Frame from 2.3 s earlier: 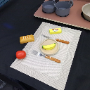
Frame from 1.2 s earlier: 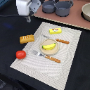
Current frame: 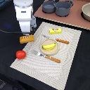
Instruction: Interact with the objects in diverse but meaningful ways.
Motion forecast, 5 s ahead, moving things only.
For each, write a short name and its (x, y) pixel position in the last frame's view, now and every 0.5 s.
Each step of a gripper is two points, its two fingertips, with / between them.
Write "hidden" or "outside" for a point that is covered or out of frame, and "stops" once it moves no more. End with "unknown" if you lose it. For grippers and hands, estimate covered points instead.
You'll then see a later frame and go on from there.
toy bread loaf: (27, 39) (27, 39) (27, 39) (27, 39) (27, 39) (27, 40) (28, 36) (31, 31) (34, 27) (37, 28) (39, 38)
gripper: (28, 33)/(28, 25) (27, 38)/(27, 29) (26, 40)/(26, 31) (26, 42)/(26, 33) (26, 42)/(26, 34) (26, 42)/(26, 37) (28, 37)/(28, 32) (30, 31)/(30, 27) (33, 27)/(33, 22) (37, 26)/(36, 20) (38, 39)/(38, 33)

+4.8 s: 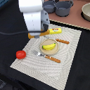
toy bread loaf: (39, 32) (40, 41) hidden hidden hidden (38, 67) stops
gripper: (37, 33)/(37, 27) (39, 48)/(39, 41) (38, 59)/(38, 51) (36, 66)/(37, 58) (37, 69)/(38, 60) (43, 66)/(45, 53) (54, 53)/(54, 40) (57, 48)/(55, 36) (55, 47)/(53, 36) (54, 49)/(51, 38) (53, 50)/(51, 39)

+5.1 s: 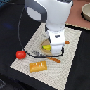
yellow toy banana: (49, 47) (49, 47) (49, 47) (54, 43) (55, 33) (55, 25) (49, 26) (44, 29) (39, 33) hidden (34, 42)
gripper: (53, 50)/(50, 39) (52, 50)/(50, 40) (52, 48)/(51, 43) (57, 44)/(57, 41) (63, 31)/(62, 29) (59, 26)/(58, 23) (53, 27)/(52, 24) (46, 30)/(46, 28) (41, 35)/(41, 32) (36, 38)/(37, 36) (34, 39)/(34, 36)

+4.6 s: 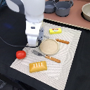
gripper: (35, 38)/(36, 36) (33, 38)/(34, 35) (32, 39)/(34, 30) (28, 37)/(32, 28) (23, 41)/(28, 31) (18, 46)/(24, 35) (18, 50)/(19, 38) (19, 53)/(20, 42) (21, 57)/(22, 45) (22, 59)/(22, 47) (23, 57)/(23, 49)

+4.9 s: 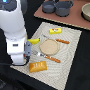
red toy tomato: (21, 55) hidden hidden (37, 36) (42, 23) (44, 20) (43, 24) (42, 26) (43, 26) (44, 27) (45, 27)
gripper: (23, 57)/(23, 49) (23, 56)/(24, 50) (31, 53)/(30, 46) (41, 36)/(39, 30) (47, 23)/(44, 18) (49, 20)/(45, 15) (47, 24)/(44, 19) (46, 25)/(43, 21) (49, 24)/(44, 18) (53, 24)/(49, 16) (57, 28)/(57, 20)

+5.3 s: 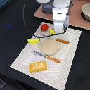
yellow toy butter block: (55, 31) (55, 31) (55, 31) (55, 31) (55, 31) (58, 28) (61, 26) (60, 30) (56, 38) (51, 44) (50, 45)
gripper: (59, 31)/(60, 22) (59, 31)/(60, 22) (58, 32)/(58, 24) (57, 34)/(57, 25) (57, 34)/(57, 26) (57, 32)/(57, 28) (65, 24)/(64, 20) (62, 33)/(62, 29) (58, 39)/(59, 35) (53, 44)/(55, 40) (52, 46)/(53, 42)

